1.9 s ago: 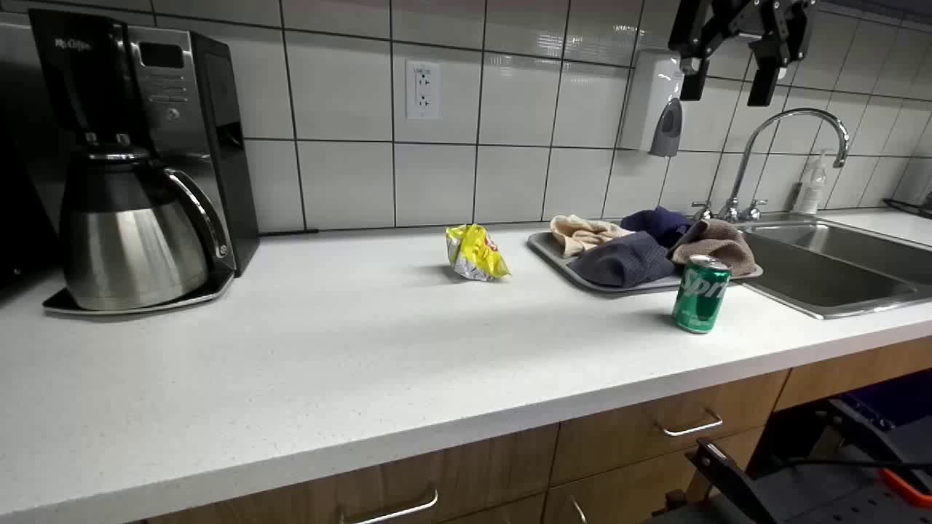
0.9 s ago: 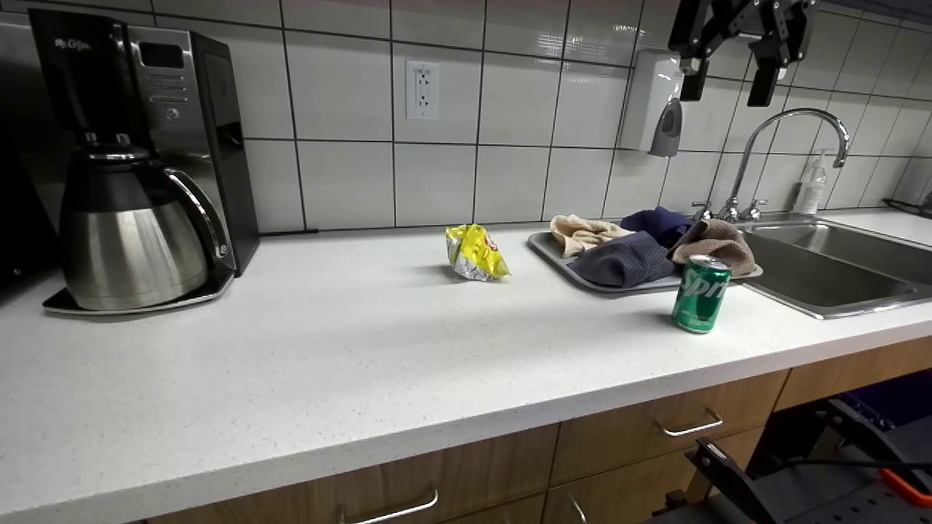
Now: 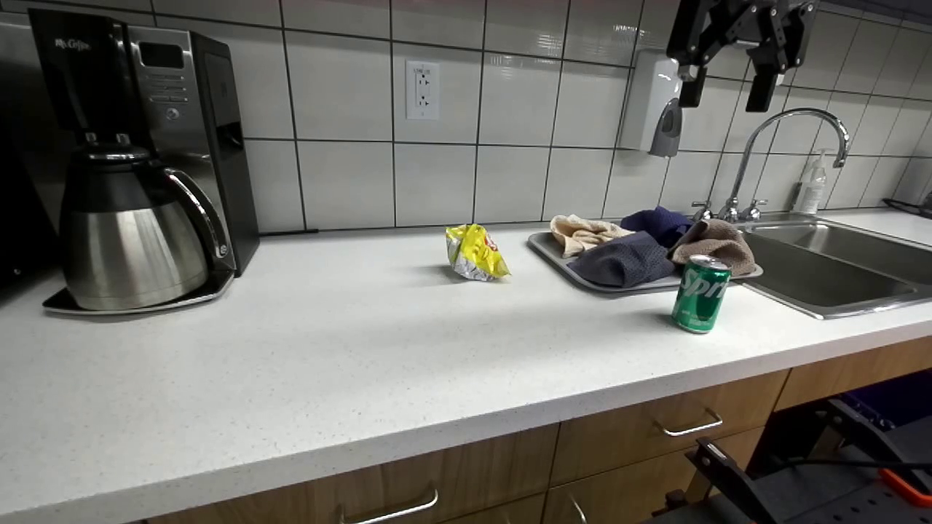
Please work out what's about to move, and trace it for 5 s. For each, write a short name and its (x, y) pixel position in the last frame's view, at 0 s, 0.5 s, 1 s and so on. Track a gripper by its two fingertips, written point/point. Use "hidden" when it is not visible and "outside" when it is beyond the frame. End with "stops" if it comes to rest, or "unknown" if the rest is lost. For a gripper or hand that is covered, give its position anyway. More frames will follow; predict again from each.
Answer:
gripper: (751, 111)/(692, 108) (758, 123)/(695, 122) (767, 140)/(700, 141) (765, 165)/(696, 164) (751, 186)/(687, 181) (741, 200)/(682, 192) (733, 215)/(680, 207) (733, 229)/(682, 221) (742, 238)/(693, 231) (749, 246)/(700, 238) (739, 251)/(708, 246)

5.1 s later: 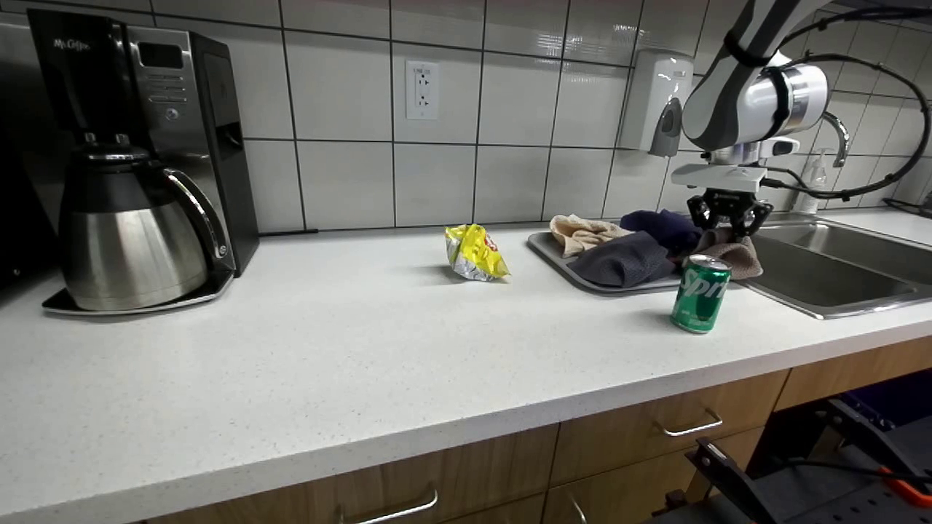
brown waffle towel: (722, 252) (724, 253) (708, 244) (690, 229) (676, 210) (670, 193) (675, 220) (680, 247) stops
gripper: (736, 252)/(712, 247) (727, 250)/(724, 249) (711, 235)/(707, 234) (688, 207)/(685, 206) (677, 186)/(674, 185) (673, 168)/(670, 167) (672, 167)/(667, 166) (682, 174)/(652, 167) (701, 183)/(653, 173) (718, 201)/(668, 190) (727, 214)/(676, 205)

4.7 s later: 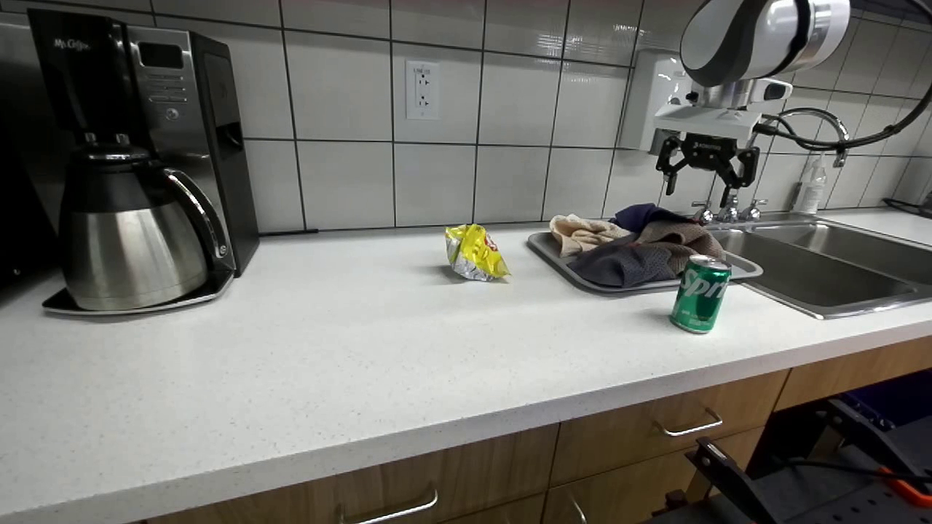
brown waffle towel: (680, 247) (680, 247) (680, 247) (680, 247) (681, 249) (685, 251) (688, 251) (691, 248) (700, 239) (707, 222) (697, 205)
gripper: (723, 205)/(672, 195) (727, 220)/(676, 211) (720, 232)/(671, 222) (713, 243)/(666, 233) (710, 252)/(664, 243) (697, 256)/(676, 252) (690, 254)/(687, 253) (691, 245)/(688, 245) (699, 227)/(696, 227) (712, 203)/(709, 202) (703, 173)/(700, 172)

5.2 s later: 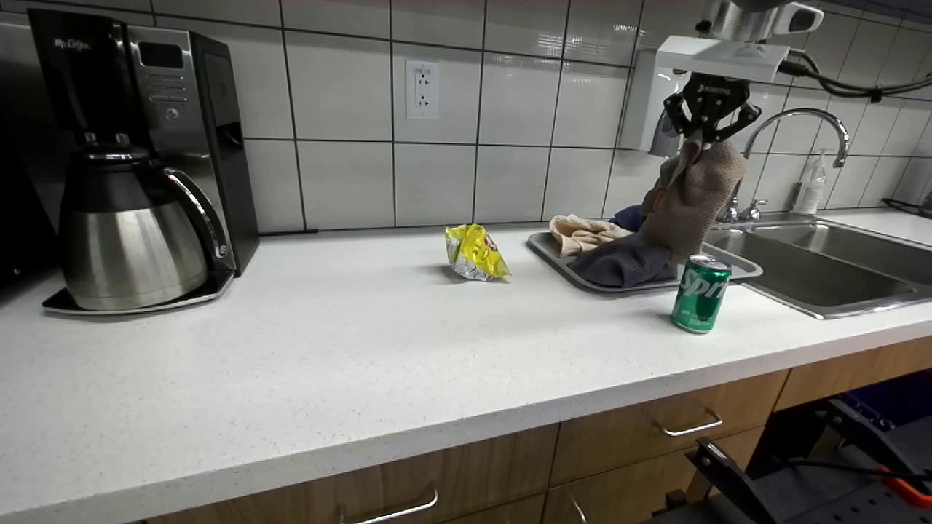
brown waffle towel: (690, 199) (664, 185) (635, 178) (603, 185) (568, 193) (523, 204) (477, 226) (443, 251) (433, 287) (427, 314) (426, 329)
gripper: (694, 161)/(691, 160) (669, 137)/(666, 136) (642, 130)/(638, 129) (611, 138)/(607, 137) (573, 142)/(570, 141) (527, 148)/(523, 147) (475, 170)/(471, 169) (442, 196)/(437, 196) (430, 233)/(425, 233) (426, 264)/(421, 264) (426, 290)/(421, 290)

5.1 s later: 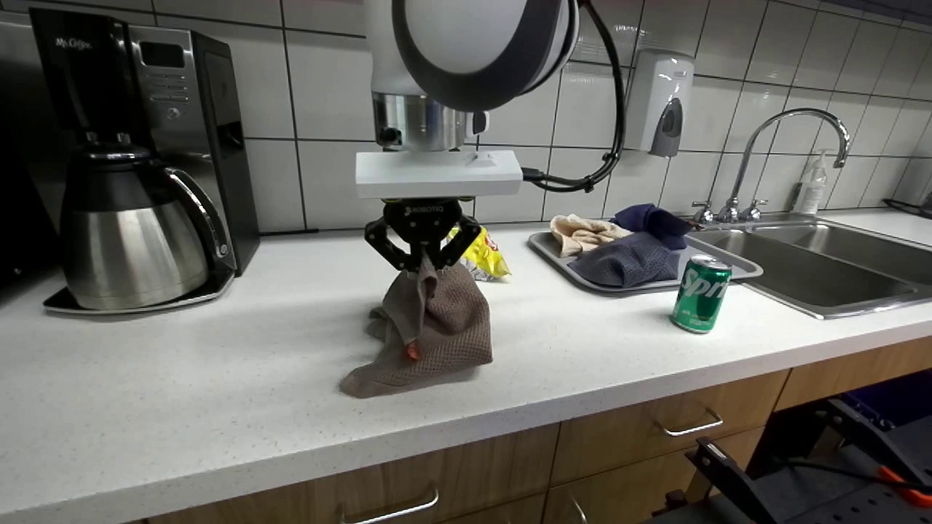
gripper: (426, 292)/(422, 293) (449, 283)/(411, 287) (465, 248)/(398, 252) (485, 211)/(420, 211) (520, 196)/(457, 194) (559, 190)/(499, 186) (599, 188)/(542, 183) (641, 191)/(585, 185) (671, 200)/(618, 193) (676, 204)/(626, 197) (677, 208)/(631, 201)

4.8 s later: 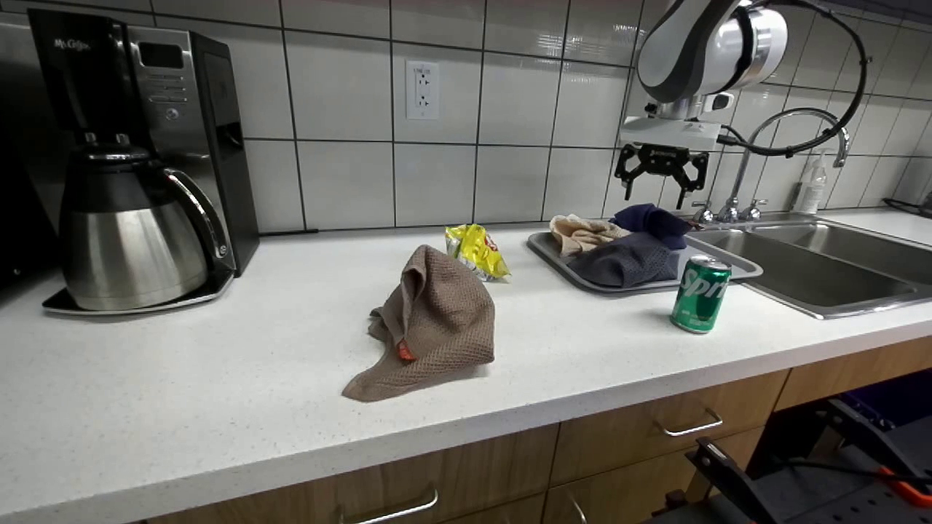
navy blue towel: (652, 226) (652, 226) (651, 226) (649, 228) (649, 230) (650, 231) (651, 230) (652, 225) (651, 217) (647, 205) (638, 194)
gripper: (678, 206)/(630, 199) (678, 211)/(633, 205) (675, 217)/(632, 211) (668, 223)/(627, 216) (657, 233)/(632, 228) (649, 233)/(645, 232) (651, 229)/(648, 228) (650, 218)/(646, 217) (649, 203)/(645, 203) (648, 186)/(644, 185) (638, 171)/(634, 170)

